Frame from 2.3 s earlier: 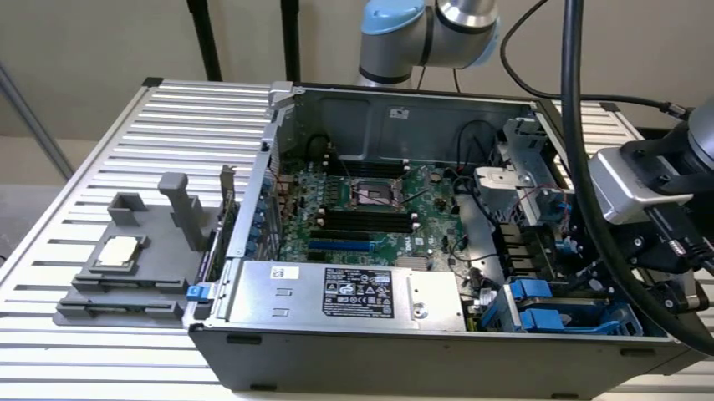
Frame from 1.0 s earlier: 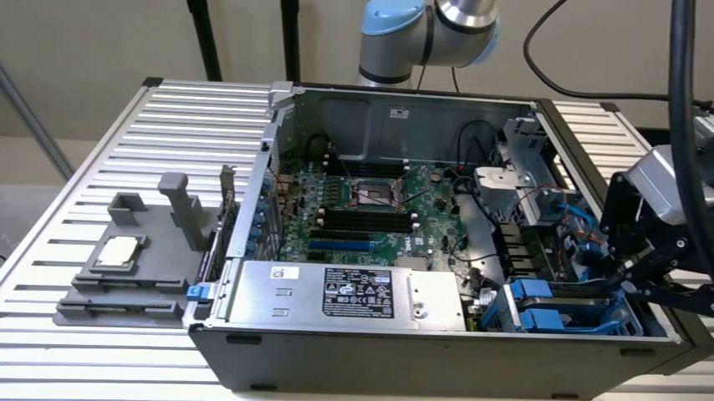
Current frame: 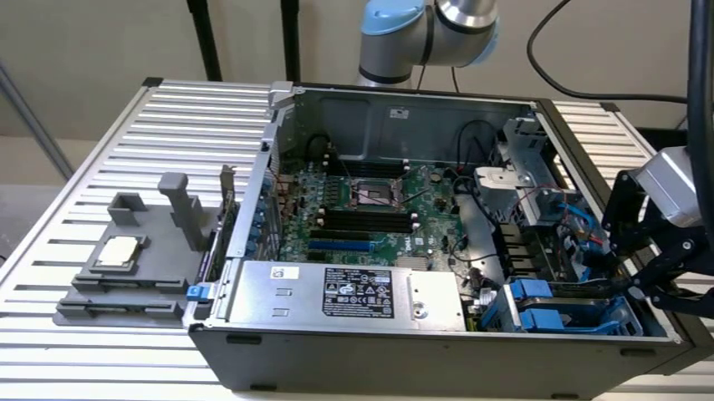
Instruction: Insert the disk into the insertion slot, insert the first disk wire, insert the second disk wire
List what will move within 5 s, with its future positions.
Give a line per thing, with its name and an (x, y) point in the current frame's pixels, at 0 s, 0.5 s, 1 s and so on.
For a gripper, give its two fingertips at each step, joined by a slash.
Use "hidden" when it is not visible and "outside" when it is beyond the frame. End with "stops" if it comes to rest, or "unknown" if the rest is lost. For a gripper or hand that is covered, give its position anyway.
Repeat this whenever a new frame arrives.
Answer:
blue disk cable: (589, 242) (588, 242) (588, 241) (588, 241) (585, 240) (582, 239) (576, 238) stops
black two-finger gripper: (585, 260)/(597, 288) (583, 260)/(595, 288) (583, 260)/(594, 288) (582, 260)/(592, 286) (575, 259)/(584, 283) (567, 259)/(575, 279) (560, 260)/(564, 277) stops

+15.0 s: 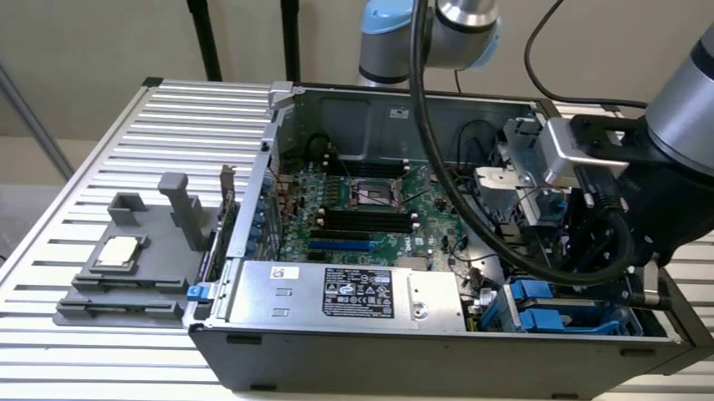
black two-finger gripper: (550, 267)/(554, 284) (550, 267)/(555, 284) (551, 267)/(555, 284) (551, 267)/(555, 284) (556, 262)/(560, 280) (561, 256)/(566, 275) (564, 248)/(568, 264) (567, 243)/(570, 258) stops

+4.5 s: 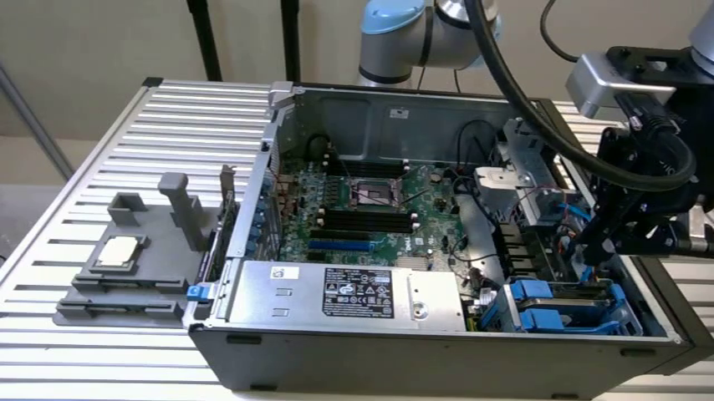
black two-finger gripper: (570, 241)/(573, 255) (569, 241)/(573, 256) (567, 243)/(571, 257) (564, 244)/(568, 258) (562, 246)/(566, 260) (560, 248)/(564, 262) (558, 250)/(561, 264) (557, 252)/(560, 267) (558, 255)/(561, 271) (556, 260)/(559, 276) (554, 264)/(557, 279)

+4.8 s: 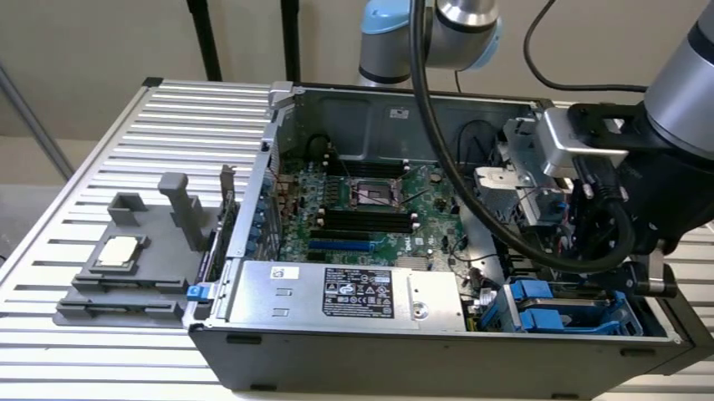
black two-finger gripper: (554, 263)/(558, 278) (554, 266)/(557, 281) (553, 269)/(556, 284) (552, 271)/(556, 286) (552, 273)/(556, 288) (552, 274)/(556, 288) stops

